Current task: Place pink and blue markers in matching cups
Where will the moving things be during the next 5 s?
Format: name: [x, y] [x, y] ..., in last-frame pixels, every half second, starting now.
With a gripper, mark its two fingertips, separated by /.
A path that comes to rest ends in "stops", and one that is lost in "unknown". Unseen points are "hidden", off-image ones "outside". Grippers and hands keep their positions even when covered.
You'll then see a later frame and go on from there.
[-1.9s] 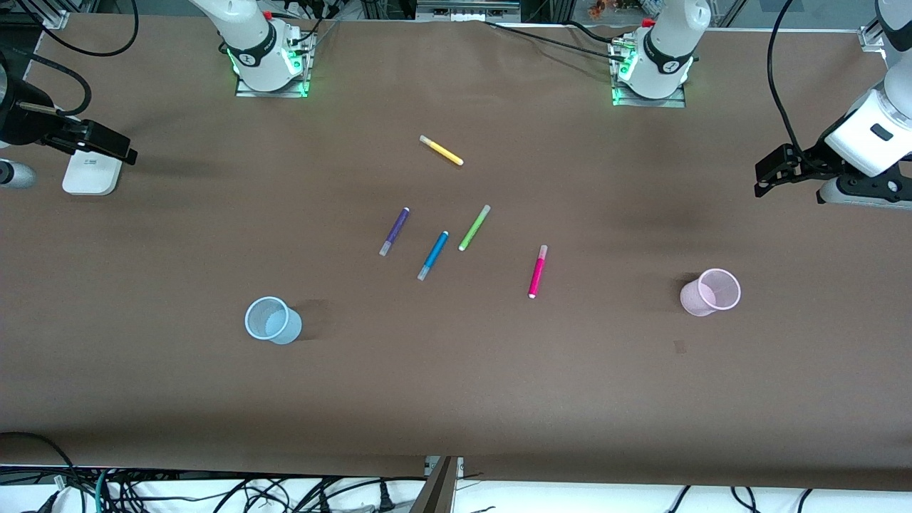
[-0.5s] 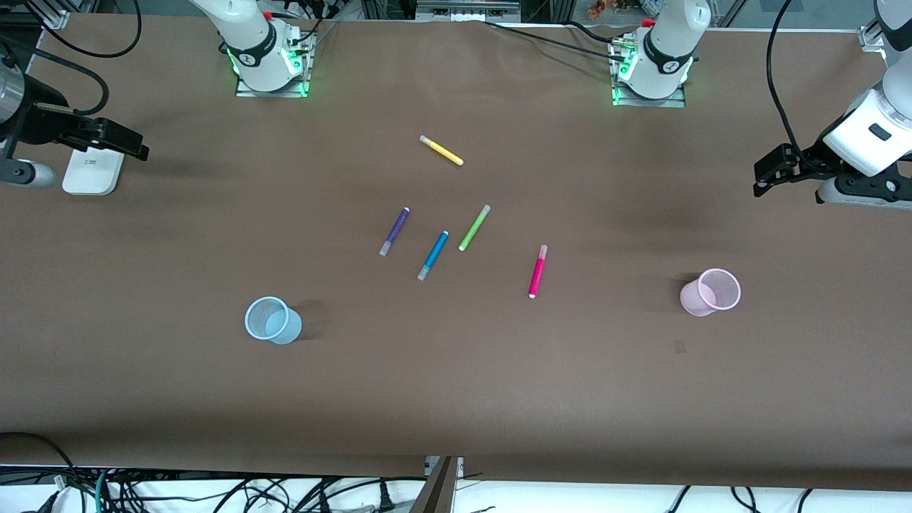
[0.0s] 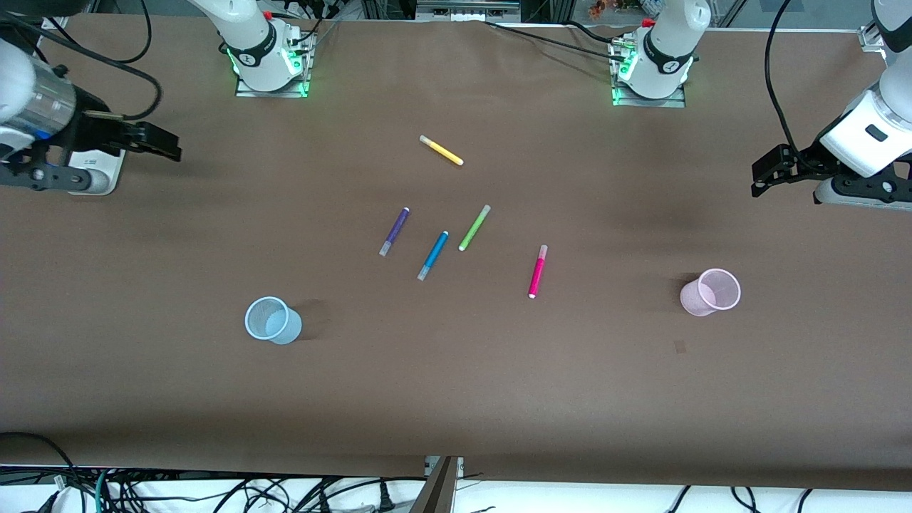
blue marker: [433, 255] [433, 255] [433, 255] [433, 255] [433, 255] [433, 255] [433, 255] [428, 255] [405, 253] [378, 253] [306, 258]
pink marker: [537, 271] [537, 271] [537, 271] [537, 271] [537, 271] [537, 271] [537, 271] [539, 270] [545, 268] [556, 267] [634, 273]
robot's left gripper: [755, 192]/[811, 198] [747, 192]/[803, 199] [698, 207]/[748, 217] [626, 241]/[668, 255] [572, 250]/[608, 267] [543, 253]/[576, 271] [535, 248]/[566, 265] [538, 253]/[557, 263] [545, 257]/[551, 261] [564, 251]/[571, 254] [647, 244]/[653, 249]
robot's right gripper: [123, 152]/[178, 156] [199, 178]/[252, 186] [261, 209]/[309, 220] [347, 235]/[386, 251] [386, 252]/[420, 268] [404, 259]/[436, 276] [414, 257]/[445, 273] [425, 257]/[445, 267] [428, 263]/[434, 266] [369, 256]/[376, 258] [293, 254]/[300, 256]

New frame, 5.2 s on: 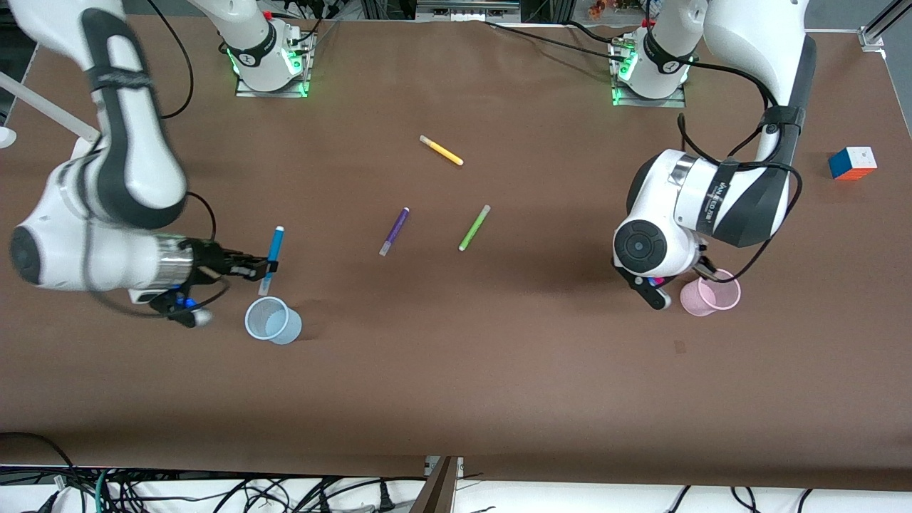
blue marker: [272, 261] [275, 278] [272, 291] [273, 301] [274, 311] [275, 318] stops
pink marker: [670, 276] [723, 290] hidden hidden hidden hidden hidden [714, 291] stops
robot's left gripper: [688, 246]/[695, 252] [764, 262]/[769, 269] [771, 267]/[776, 274] [760, 269]/[764, 276] [750, 259]/[767, 288] [735, 252]/[765, 288] [711, 250]/[754, 276] [704, 252]/[753, 269] [738, 237]/[796, 251] [770, 204]/[830, 208] [765, 191]/[823, 194]
robot's right gripper: [269, 264]/[275, 266] [273, 283]/[276, 287] [272, 292]/[274, 296] [269, 299]/[270, 304] [272, 298]/[273, 304] [268, 293]/[271, 311] [228, 271]/[243, 295] [154, 215]/[199, 229] [112, 155]/[167, 169] [108, 160]/[163, 171] [79, 155]/[135, 160]

